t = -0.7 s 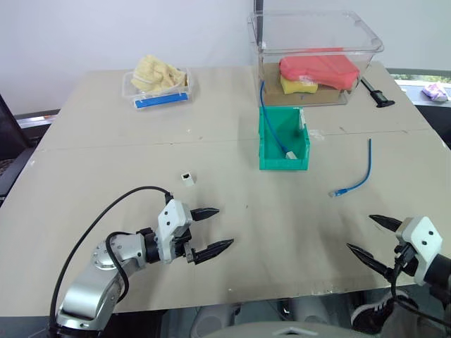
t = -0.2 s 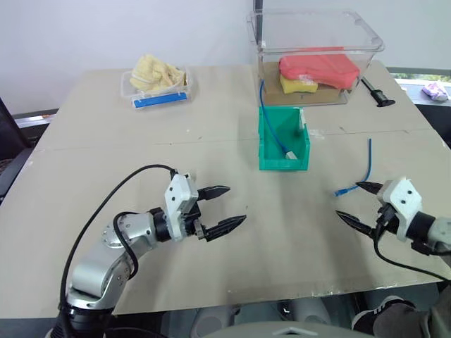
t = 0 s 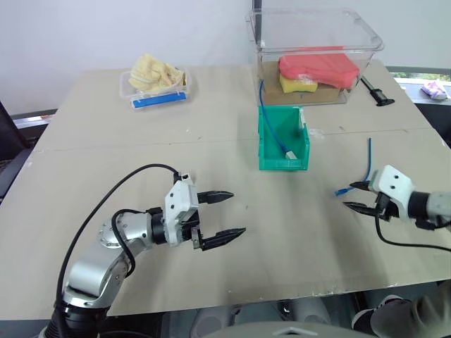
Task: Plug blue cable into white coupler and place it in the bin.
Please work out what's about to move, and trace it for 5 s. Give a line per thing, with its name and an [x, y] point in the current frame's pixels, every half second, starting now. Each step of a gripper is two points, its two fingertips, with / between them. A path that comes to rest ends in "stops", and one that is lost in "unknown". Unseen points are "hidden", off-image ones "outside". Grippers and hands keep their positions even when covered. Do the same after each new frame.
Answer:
blue network cable: [364, 177] [363, 181] [340, 188] [315, 191] [300, 193] [300, 193] [302, 193] [304, 192] [314, 172] [331, 145] [334, 148]
left gripper: [234, 194]/[246, 229] [232, 199]/[245, 234] [230, 201]/[243, 234] [235, 194]/[246, 225] [243, 192]/[252, 218] [254, 200]/[259, 213] [259, 201]/[262, 209] [262, 197]/[266, 209] [271, 187]/[271, 192] [277, 162]/[278, 169] [277, 161]/[281, 173]
right gripper: [349, 184]/[342, 203] [335, 189]/[332, 200] [302, 196]/[302, 201] [297, 189]/[294, 215] [309, 193]/[299, 230] [332, 207]/[313, 242] [331, 211]/[310, 245] [330, 212]/[308, 246] [317, 201]/[299, 222] [292, 177]/[281, 178] [287, 167]/[281, 169]

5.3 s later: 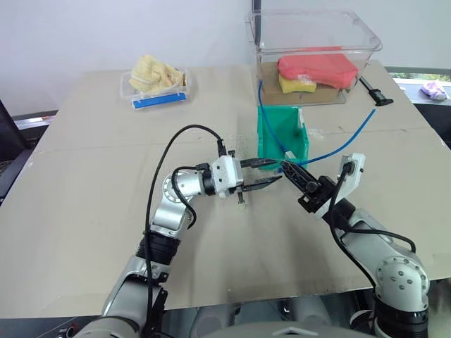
blue network cable: [336, 149] [335, 154] [339, 156] [344, 154] [283, 111] [259, 127] [249, 124] [242, 132] [230, 143] [222, 142] [215, 123]
white coupler: hidden [183, 180] [182, 180] [198, 177] [256, 186] [256, 189] [256, 189] [256, 191] [255, 194] [253, 191] [260, 166]
left gripper: [278, 161]/[283, 176] [185, 161]/[196, 177] [178, 173]/[185, 185] [198, 178]/[202, 184] [255, 184]/[257, 192] [255, 187]/[256, 195] [255, 188]/[256, 196] [254, 189]/[256, 197] [254, 192]/[256, 200] [253, 190]/[255, 197] [260, 167]/[263, 173]
right gripper: [285, 161]/[281, 163] [288, 167]/[285, 169] [291, 168]/[288, 170] [296, 169]/[292, 171] [261, 166]/[258, 172] [258, 176]/[257, 182] [253, 174]/[252, 180] [250, 178]/[250, 185] [250, 184]/[251, 191] [255, 173]/[253, 185] [304, 140]/[283, 174]

